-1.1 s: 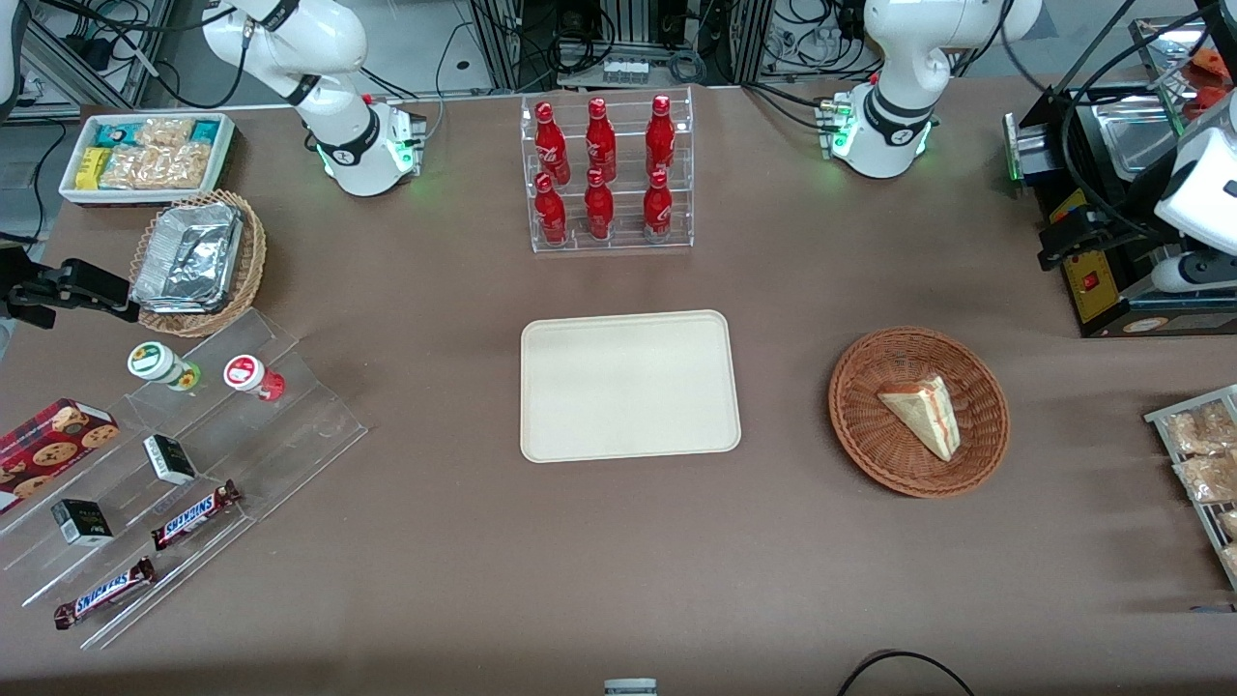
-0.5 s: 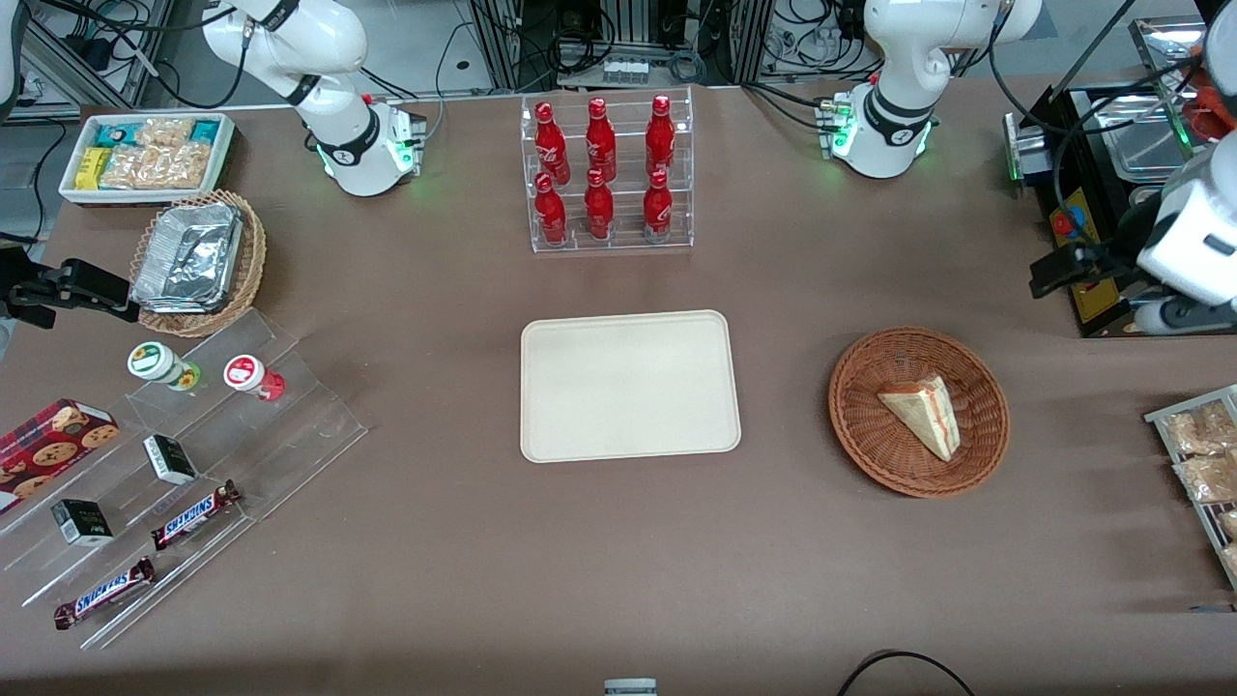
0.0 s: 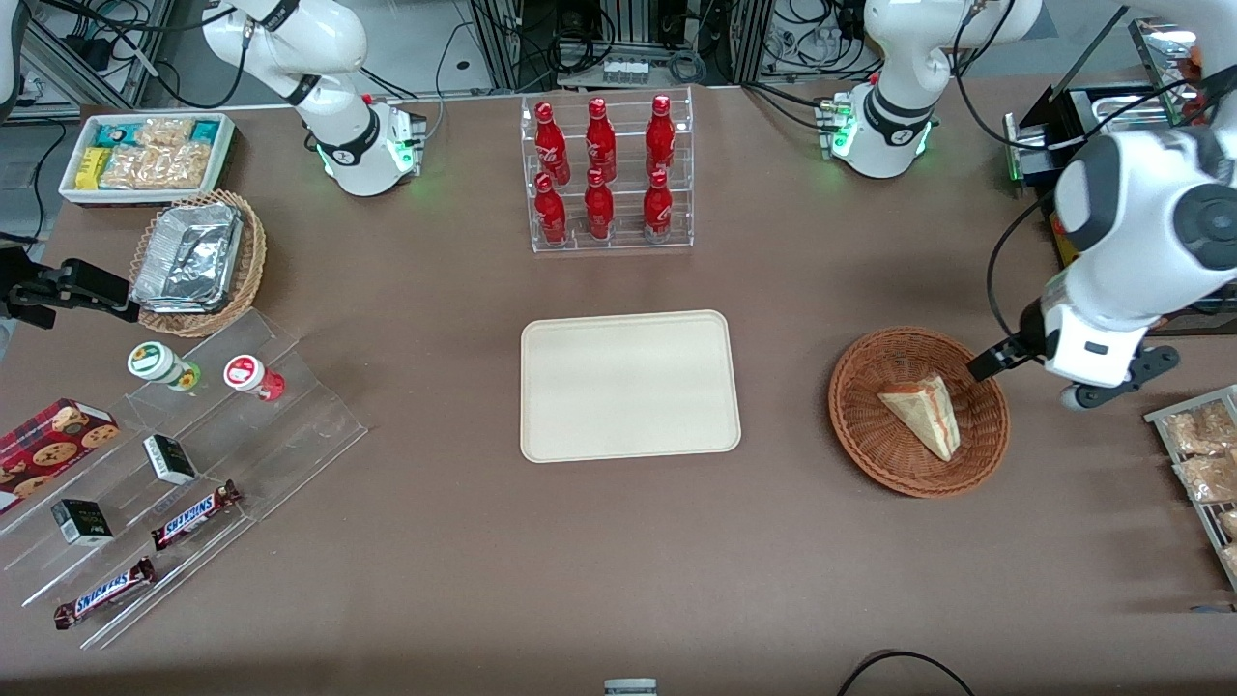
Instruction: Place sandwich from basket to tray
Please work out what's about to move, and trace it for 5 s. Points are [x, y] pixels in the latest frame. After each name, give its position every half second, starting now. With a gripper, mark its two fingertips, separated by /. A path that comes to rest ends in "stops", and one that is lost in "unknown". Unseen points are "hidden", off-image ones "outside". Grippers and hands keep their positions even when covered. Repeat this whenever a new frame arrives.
wedge sandwich: [926, 414] [926, 414] [926, 414] [926, 414] [929, 411] [928, 402] [873, 395] [721, 391] [643, 399] [625, 404] [622, 404]
gripper: [978, 374]/[1033, 347] [948, 388]/[988, 353] [929, 400]/[967, 366] [906, 413]/[941, 379] [908, 405]/[929, 386] [928, 384]/[940, 375] [866, 371]/[875, 366] [702, 352]/[711, 350] [632, 370]/[641, 369] [620, 379]/[628, 378] [609, 379]/[645, 374]

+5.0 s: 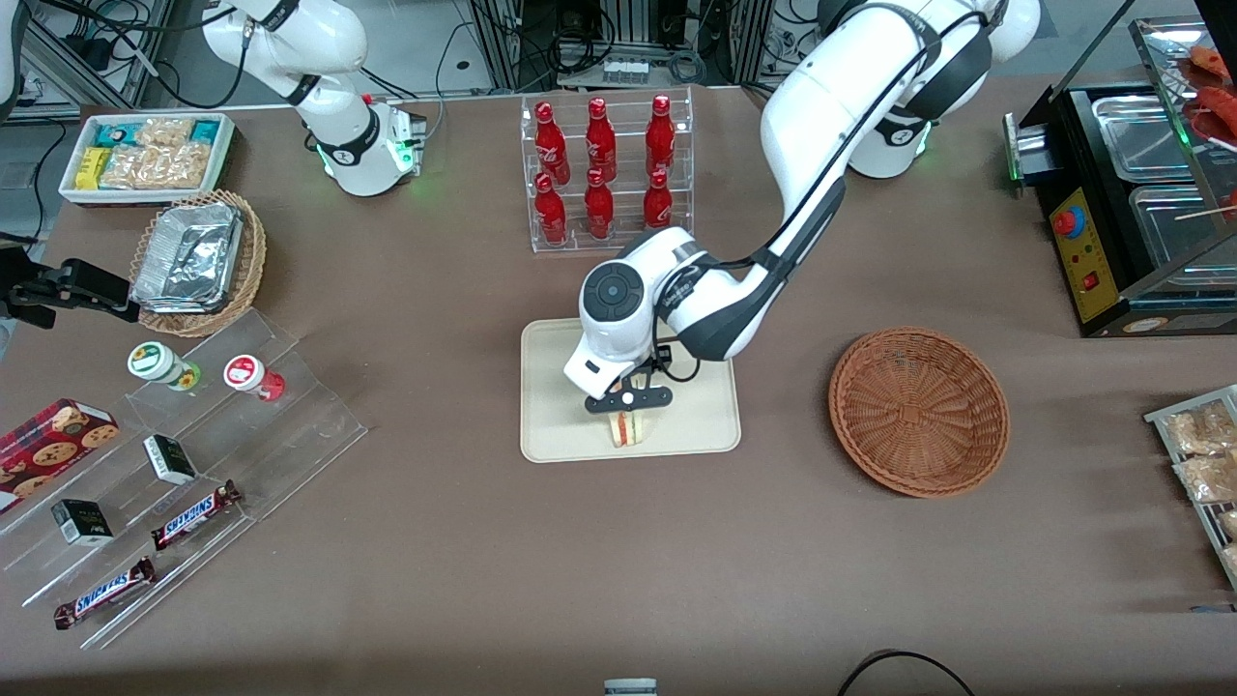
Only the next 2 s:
gripper: [609, 379]/[645, 374] [628, 368]/[687, 354] [777, 360]/[842, 335] [878, 355]/[945, 330] [960, 324]/[1030, 306]

